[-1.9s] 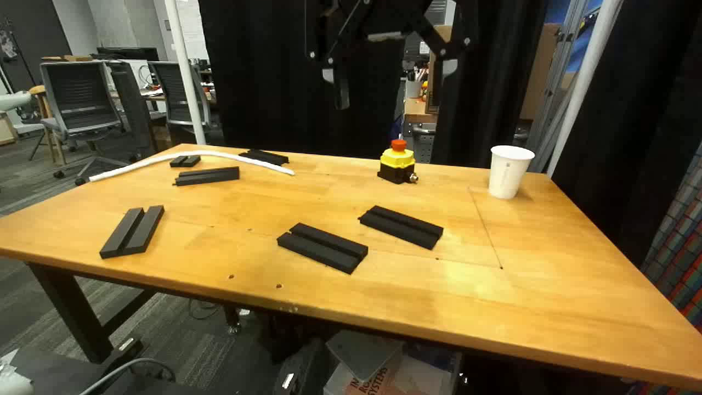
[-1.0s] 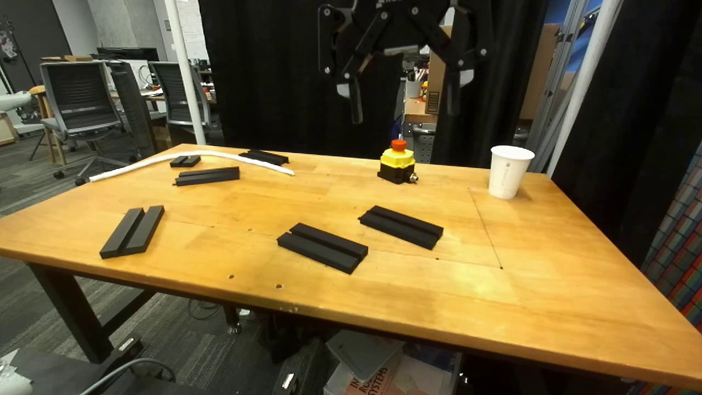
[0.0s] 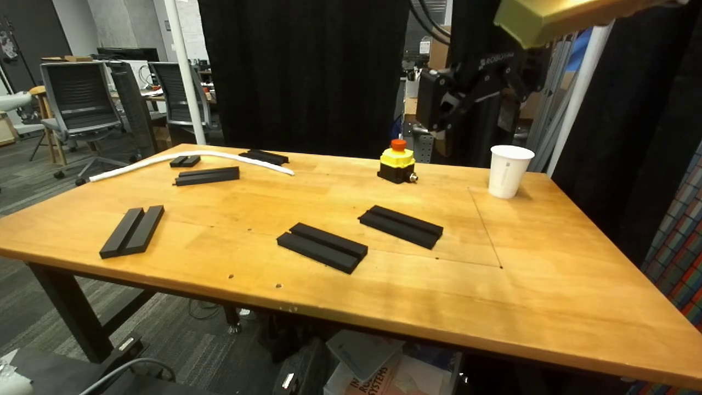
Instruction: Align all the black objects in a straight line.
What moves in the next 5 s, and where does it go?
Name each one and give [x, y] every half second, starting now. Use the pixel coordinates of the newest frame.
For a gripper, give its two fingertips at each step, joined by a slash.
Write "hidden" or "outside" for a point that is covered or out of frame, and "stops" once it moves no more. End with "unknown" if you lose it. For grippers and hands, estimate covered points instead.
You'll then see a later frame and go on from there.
black grooved track piece: [401, 226] [401, 226] [401, 226] [401, 226] [401, 226] [401, 226] [401, 226] [401, 226] [403, 224] [405, 223] [420, 225]
gripper: [507, 128]/[449, 152] [446, 157]/[404, 175] [427, 186]/[394, 202] [435, 196]/[407, 214] [429, 202]/[405, 220] [417, 207]/[396, 225] [414, 215]/[394, 234] [416, 217]/[397, 236] [415, 221]/[401, 235] [415, 221]/[401, 234] [428, 220]/[417, 235]

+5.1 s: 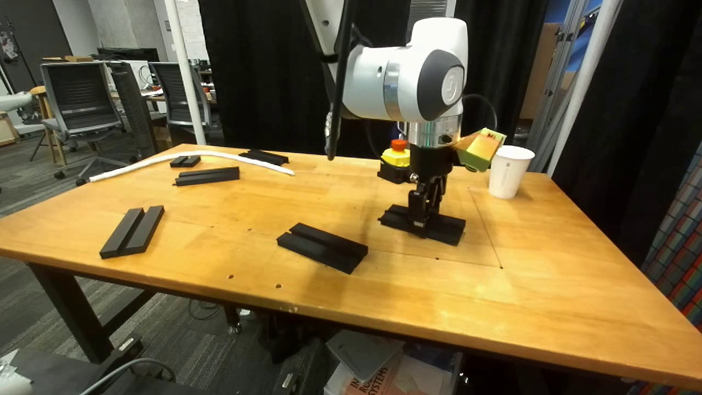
black grooved track piece: [422, 225] [454, 226] [471, 225] [471, 222] [466, 221] stops
gripper: [433, 219]/[422, 235] [464, 219]/[456, 236] [483, 222]/[478, 239] [477, 217]/[475, 235] [472, 216]/[471, 234] [466, 216]/[464, 238] [444, 198]/[430, 214] [377, 205]/[345, 210] [342, 220]/[305, 223] [334, 232]/[297, 243] [328, 237]/[290, 250]

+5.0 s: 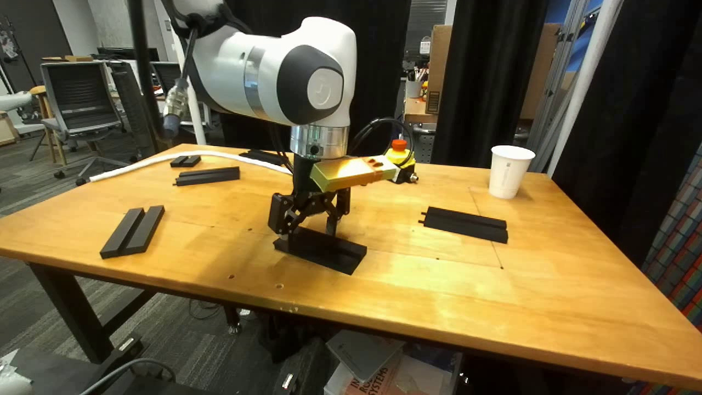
black grooved track piece: [320, 249] [320, 250] [325, 249] [335, 248] [351, 229] [372, 198] [391, 185] [392, 189] [386, 196] [385, 204] [388, 206]
gripper: [328, 237]/[290, 250] [328, 238]/[292, 257] [329, 238]/[304, 255] [336, 238]/[312, 255] [353, 219]/[335, 237] [372, 188]/[360, 204] [391, 180]/[384, 195] [391, 185]/[385, 198] [383, 191]/[377, 204] [383, 199]/[376, 212] [385, 201]/[378, 214]

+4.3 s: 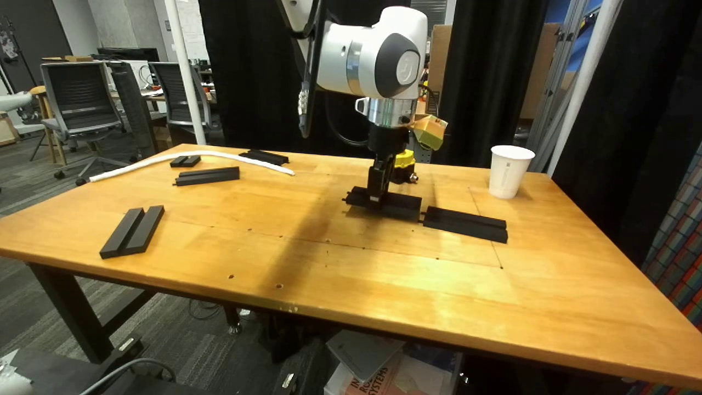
black grooved track piece: [384, 203] [387, 205] [389, 208] [392, 210] [394, 211] [396, 211] [397, 212] [397, 213] [396, 214] [396, 217] [395, 221]
gripper: [382, 197]/[376, 210] [384, 201]/[377, 214] [387, 202]/[381, 215] [391, 205]/[384, 217] [395, 206]/[388, 218] [395, 207]/[389, 219] [396, 207]/[389, 219] [398, 207]/[388, 223] [400, 207]/[389, 223] [398, 213]/[385, 228] [399, 212]/[384, 228]

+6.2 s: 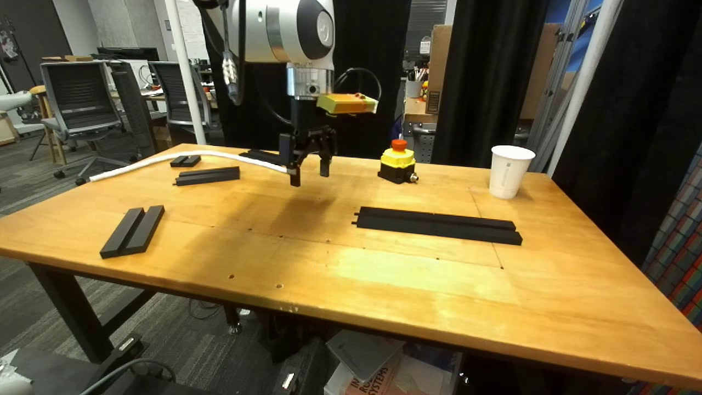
gripper: [324, 177]/[298, 186] [286, 182]/[247, 183] [255, 189]/[214, 182] [234, 203]/[196, 194] [215, 209]/[175, 206] [207, 203]/[167, 205] [184, 209]/[140, 212] [165, 207]/[118, 209] [161, 208]/[113, 211] [163, 212]/[115, 215] [165, 217]/[116, 219]

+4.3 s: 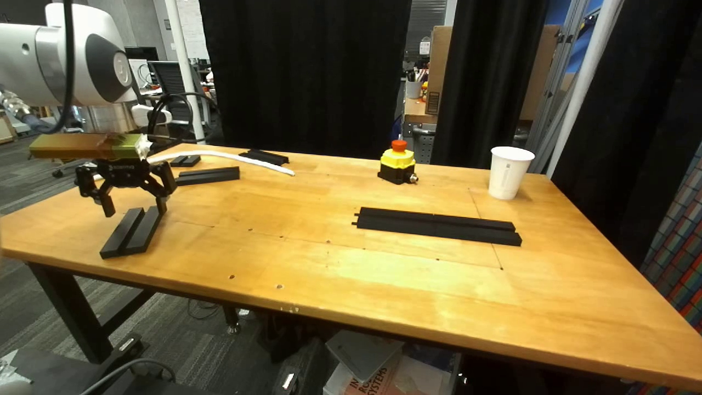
black grooved track piece: [133, 232] [133, 232] [133, 232] [135, 231] [155, 229] [189, 223] [243, 208] [279, 199] [297, 201] [314, 202] [322, 204]
gripper: [162, 211]/[114, 213] [164, 214]/[116, 216] [165, 221]/[116, 223] [162, 223]/[125, 225] [166, 221]/[130, 225] [209, 217]/[174, 223] [257, 201]/[225, 208] [290, 193]/[267, 204] [308, 189]/[295, 202] [316, 195]/[307, 208] [322, 202]/[314, 215]

